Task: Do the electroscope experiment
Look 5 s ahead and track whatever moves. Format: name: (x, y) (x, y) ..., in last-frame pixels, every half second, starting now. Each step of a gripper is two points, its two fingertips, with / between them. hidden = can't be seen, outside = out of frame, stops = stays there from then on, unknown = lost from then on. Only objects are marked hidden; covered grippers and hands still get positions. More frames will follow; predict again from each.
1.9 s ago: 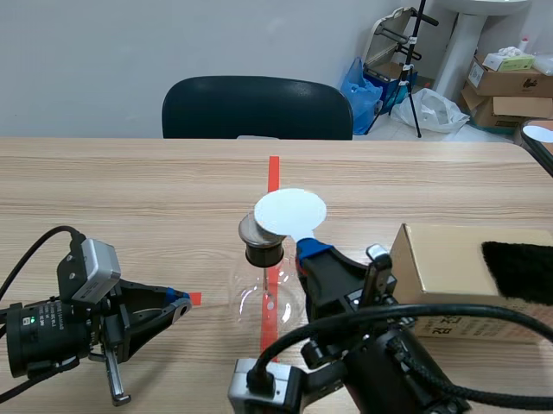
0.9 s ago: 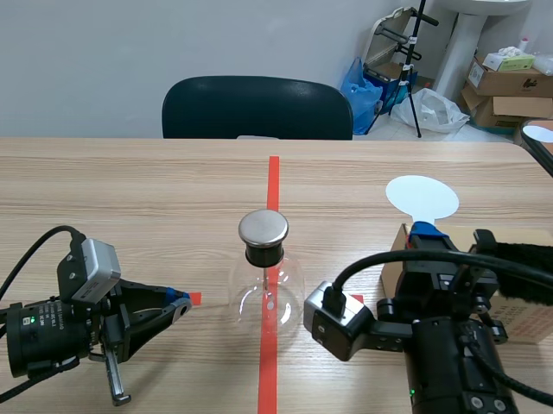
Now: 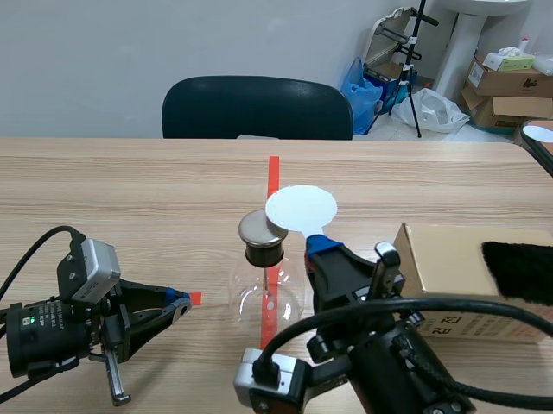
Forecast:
white round paddle with red-taped handle: (304, 221) (274, 233) (274, 233) (276, 232) (304, 226) (345, 218) (385, 210) (307, 222) (266, 236) (262, 238) (267, 236)
robot's right gripper: (315, 252)/(315, 251) (287, 264)/(287, 263) (287, 265)/(287, 264) (287, 265)/(287, 264) (328, 248)/(329, 247) (403, 237)/(403, 236) (400, 237)/(401, 236) (314, 253)/(314, 251) (277, 270)/(277, 269) stops

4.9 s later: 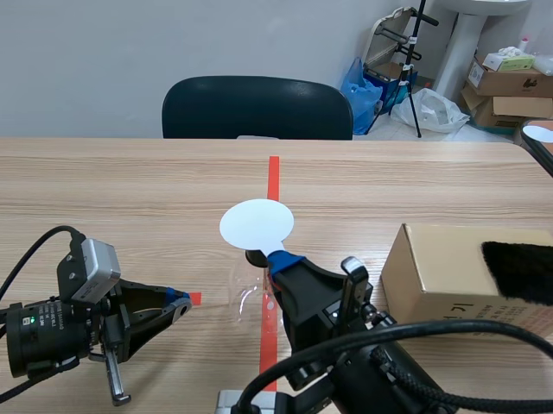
white round paddle with red-taped handle: (262, 238) (280, 230) (365, 212) (411, 209) stops
robot's right gripper: (278, 270)/(278, 268) (293, 261)/(293, 260) (368, 239)/(368, 238) (407, 237)/(408, 236) stops

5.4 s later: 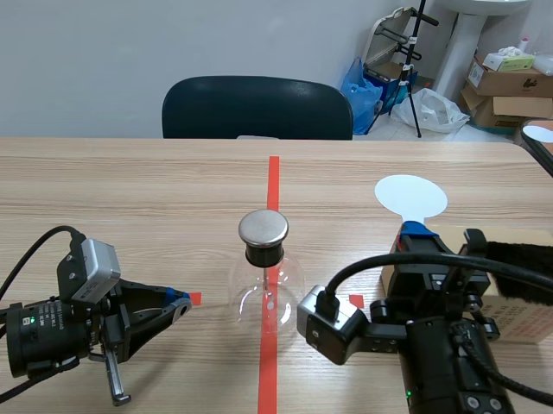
white round paddle with red-taped handle: (411, 209) (430, 207) (449, 206) (468, 204) (463, 231) (458, 257) (458, 277) stops
robot's left gripper: (190, 302)/(190, 302) (190, 302)/(190, 302) (190, 302)/(190, 302) (174, 302)/(174, 302) (145, 322)/(145, 322) (169, 353)/(169, 353) (165, 340)/(167, 347) (139, 260)/(189, 398) (138, 271)/(178, 408) (139, 273)/(171, 411) (145, 273)/outside
robot's right gripper: (407, 237)/(408, 236) (406, 237)/(407, 236) (426, 233)/(427, 232) (471, 236)/(472, 235) (472, 278)/(473, 277) (464, 286)/(465, 285) (468, 308)/(469, 307) (468, 304)/(469, 303) (467, 307)/(468, 306) (455, 326)/(488, 282) (451, 333)/(495, 273)

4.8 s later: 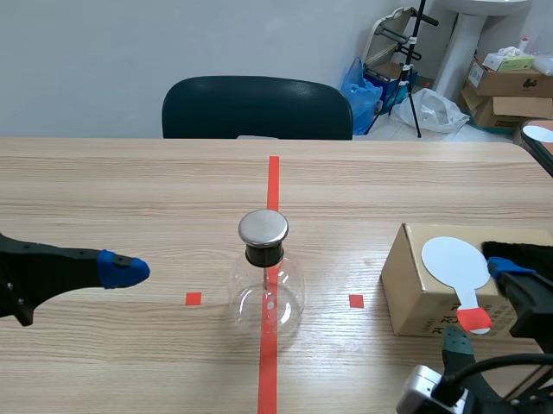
robot's left gripper: (146, 280)/outside (144, 273)/outside (145, 274)/outside (145, 275)/outside (145, 275)/outside (145, 275)/outside (145, 275)/outside (145, 275)/outside (145, 275)/outside (145, 275)/outside (104, 228)/(187, 289)
robot's right gripper: (451, 333)/(495, 273) (451, 333)/(495, 273) (451, 333)/(495, 273) (451, 333)/(495, 273) (451, 333)/(495, 273) (451, 333)/(495, 273) (452, 332)/(497, 273) (452, 332)/(497, 273) (452, 332)/(497, 273) (473, 371)/(533, 311) (495, 379)/outside

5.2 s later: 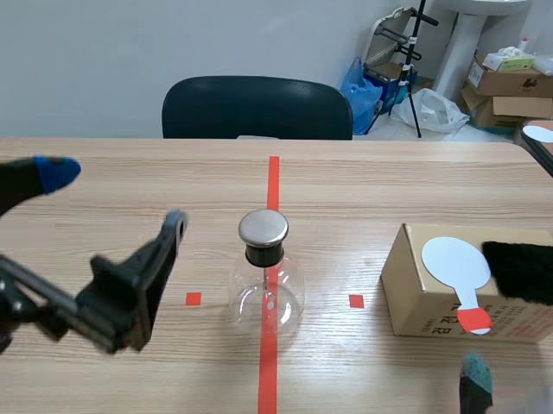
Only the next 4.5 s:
robot's left gripper: (84, 174)/(180, 216) (99, 158)/(195, 202) (101, 161)/(193, 212) stops
robot's right gripper: (474, 363)/outside (448, 281)/outside (402, 266)/(498, 182) (411, 249)/(508, 169) stops

